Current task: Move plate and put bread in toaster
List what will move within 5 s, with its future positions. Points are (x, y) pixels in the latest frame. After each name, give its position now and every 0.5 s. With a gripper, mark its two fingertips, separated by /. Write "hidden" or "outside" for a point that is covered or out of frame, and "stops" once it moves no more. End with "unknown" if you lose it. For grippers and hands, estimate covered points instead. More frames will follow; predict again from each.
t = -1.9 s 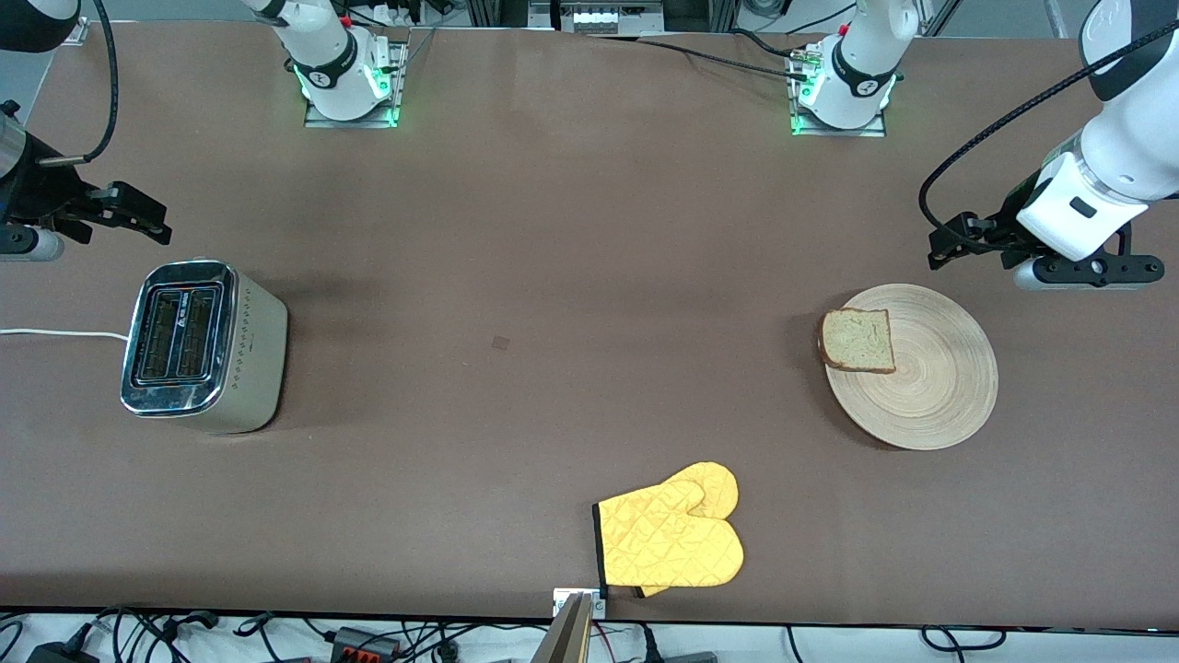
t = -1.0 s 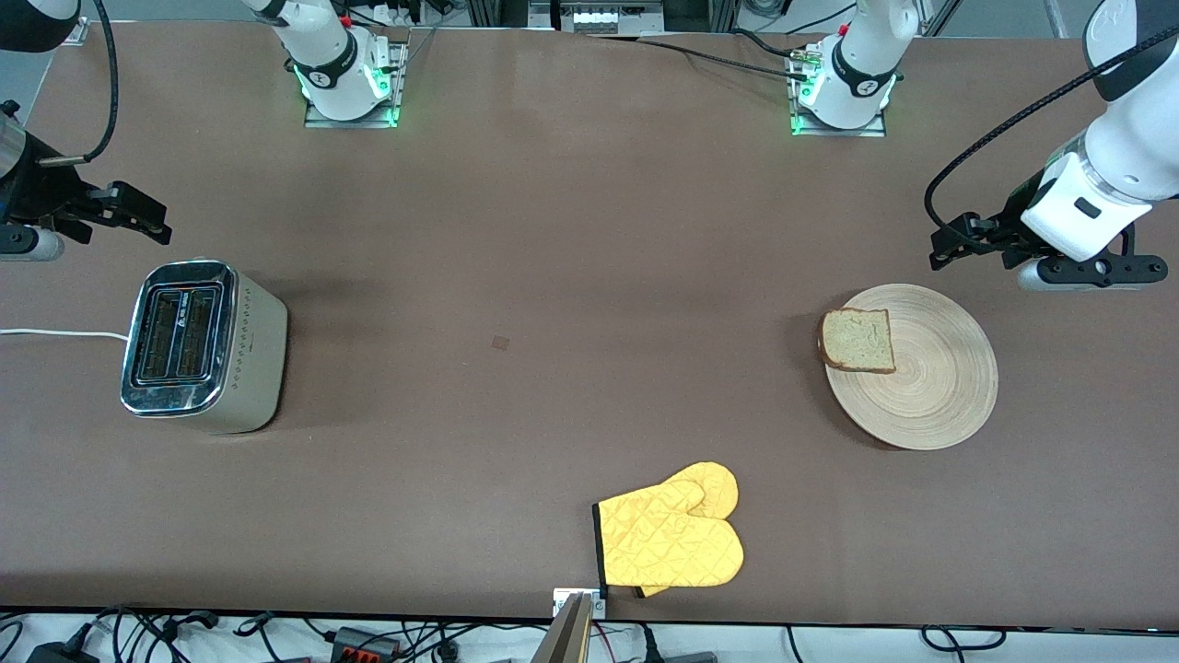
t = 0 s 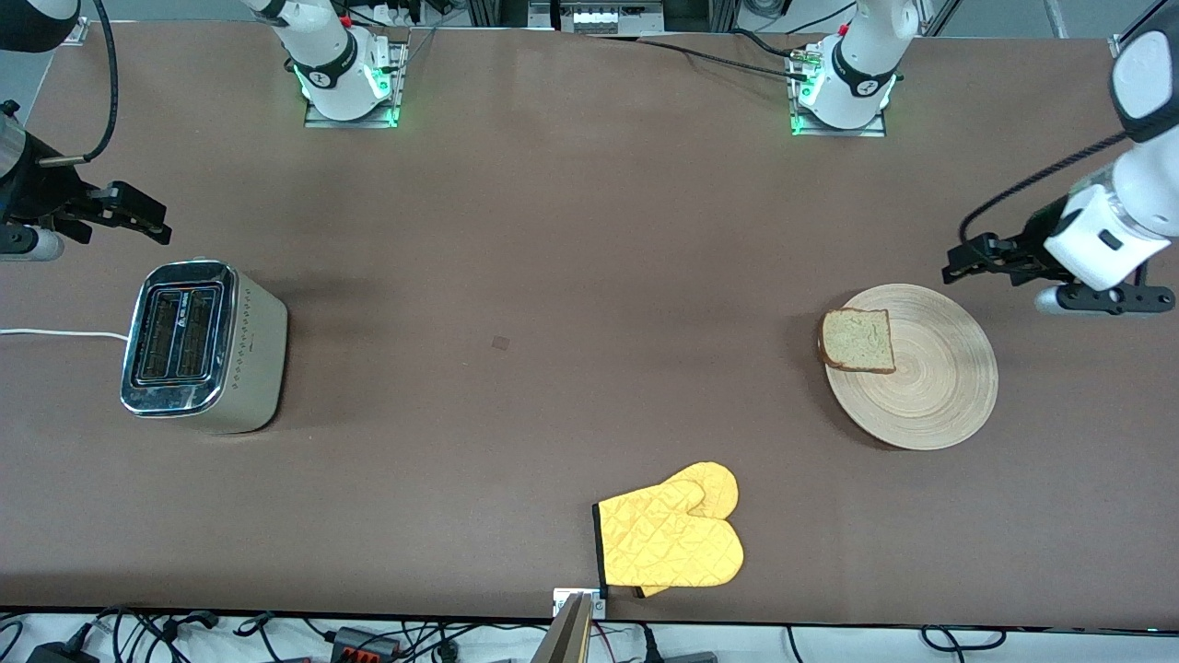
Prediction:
robot's left gripper: (946, 278)/(1008, 280) (953, 294)/(1005, 297) (960, 295)/(1004, 300) (975, 298)/(1012, 304) (989, 300)/(1019, 306) (998, 317)/(1022, 320) (996, 337)/(1018, 343) (986, 344)/(1004, 351) (975, 348)/(991, 353) stops
robot's right gripper: (92, 238)/(165, 238) (92, 238)/(165, 238) (92, 237)/(165, 238) (91, 237)/(164, 238) (91, 237)/(164, 238) (91, 237)/(164, 238) (91, 237)/(164, 238) (91, 237)/(164, 238) (90, 237)/(164, 238) (101, 238)/(170, 238) (157, 252)/(224, 247)

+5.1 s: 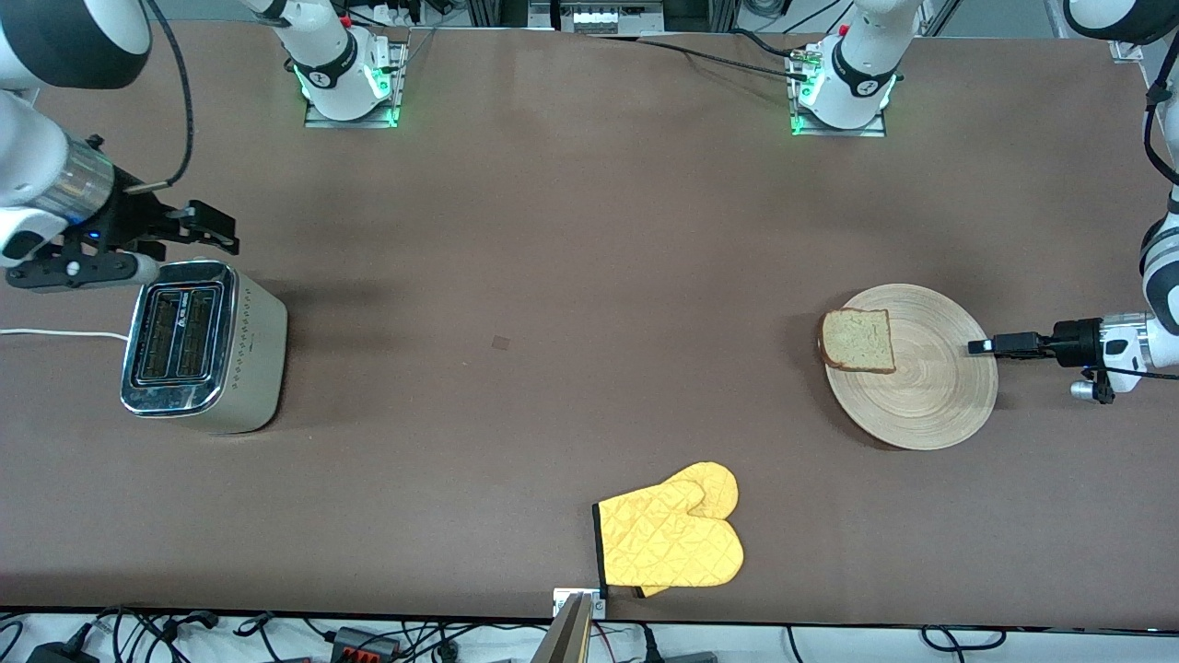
slice of bread: (857, 341) (857, 341) (857, 341) (857, 341) (857, 341) (857, 341) (857, 341) (857, 341) (857, 341) (854, 339) (830, 335)
robot's left gripper: (969, 348)/(984, 354) (968, 348)/(982, 353) (964, 347)/(977, 354) (956, 344)/(967, 354) (957, 344)/(967, 354) (957, 345)/(965, 353) (957, 345)/(966, 353) (956, 345)/(966, 354) (958, 345)/(967, 355) (959, 348)/(962, 352) (950, 350)/(950, 351)
robot's right gripper: (168, 255)/(236, 249) (250, 268)/(315, 253) (285, 275)/(348, 257) (282, 282)/(345, 265) (282, 284)/(346, 267) (277, 285)/(340, 269) stops

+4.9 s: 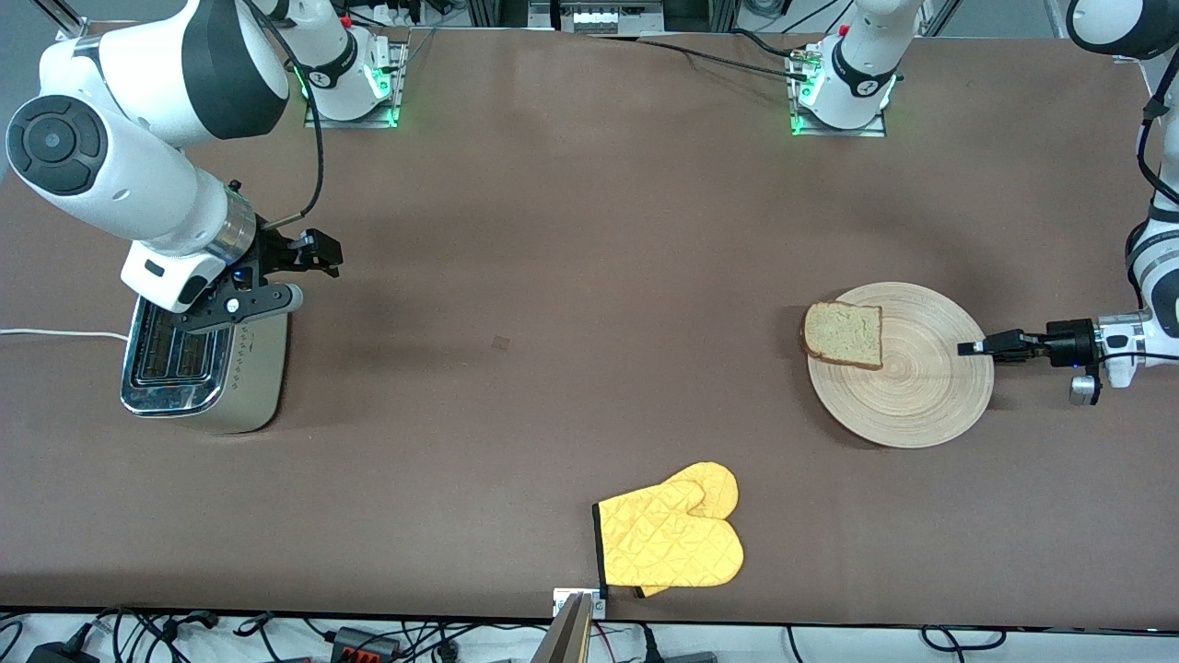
round wooden plate: (901, 365) (843, 371) (722, 385) (625, 372) (556, 346) (547, 344) (548, 348) stops
slice of bread: (844, 335) (787, 336) (669, 355) (572, 347) (504, 323) (497, 320) (503, 322) stops
robot's left gripper: (958, 351)/(958, 352) (902, 358)/(902, 359) (791, 373)/(791, 373) (677, 349)/(678, 349) (612, 323)/(614, 323) (606, 321)/(609, 322) (605, 323)/(612, 325) (647, 359)/(655, 361) (691, 370)/(700, 375) (793, 359)/(805, 369) (934, 308)/(977, 333)
robot's right gripper: (268, 287)/(332, 271) (267, 287)/(331, 272) (267, 297)/(330, 283) (325, 327)/(384, 310) (391, 329)/(445, 321) (404, 337)/(455, 331) (405, 331)/(455, 329) (421, 326)/(468, 327) (433, 315)/(478, 323) (446, 303)/(483, 311) (463, 302)/(481, 305)

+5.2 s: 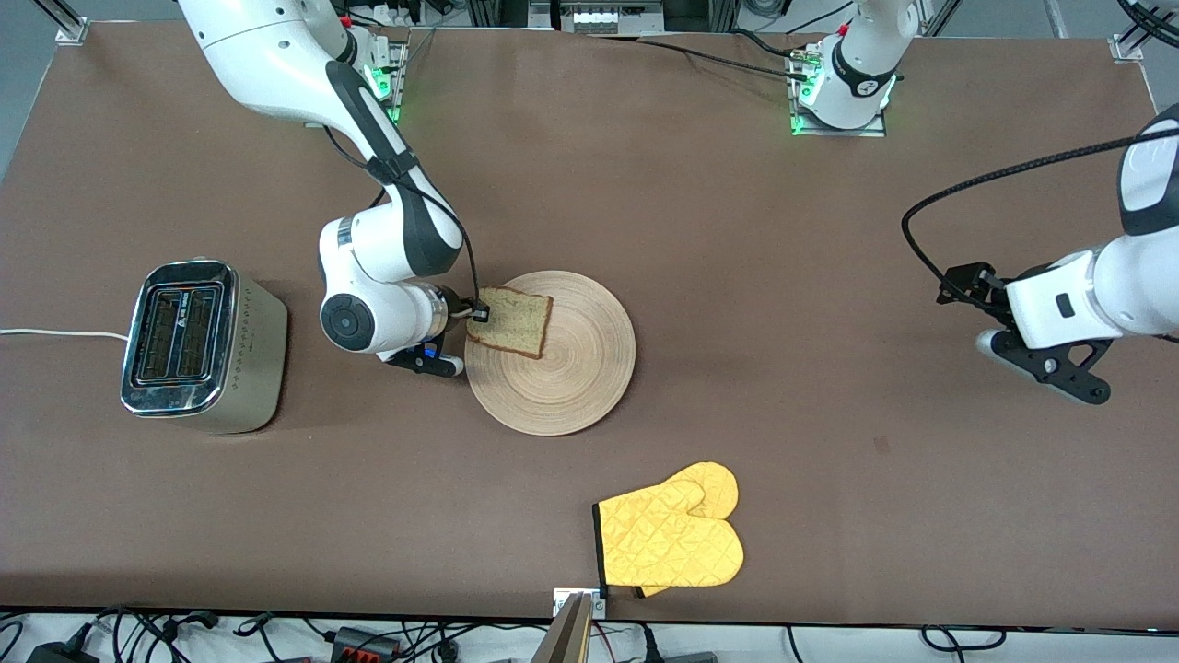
slice of bread: (509, 322) (511, 326) (458, 340) (314, 335) (231, 326) (167, 317) (166, 319) (164, 315) (172, 319) (177, 326) (183, 331)
robot's left gripper: (942, 297)/(1001, 329) (924, 292)/(994, 318) (938, 292)/(1013, 313) (939, 260)/(1014, 275) (925, 246)/(996, 249) (925, 250)/(994, 252) (928, 254)/(997, 255) stops
robot's right gripper: (469, 303)/(476, 304) (473, 309)/(476, 310) (424, 315)/(427, 315) (269, 313)/(273, 313) (140, 284)/(144, 284) (110, 293)/(114, 293) (112, 297)/(115, 298) (112, 288)/(116, 288) (119, 292)/(123, 292) (128, 302)/(132, 302) (148, 314)/(158, 315)

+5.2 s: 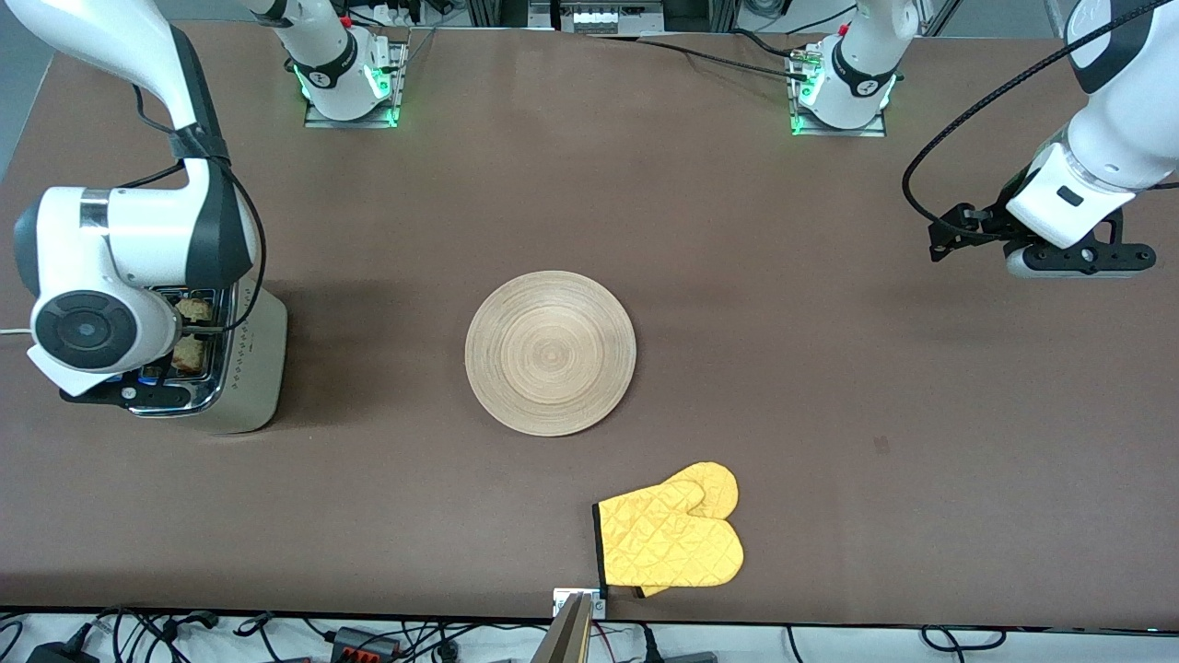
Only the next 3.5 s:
robot's right gripper: (150, 321)/(182, 325) (130, 318)/(204, 329) (126, 315)/(198, 327) (41, 326)/(112, 335) (44, 293)/(116, 300) (65, 241)/(138, 247) stops

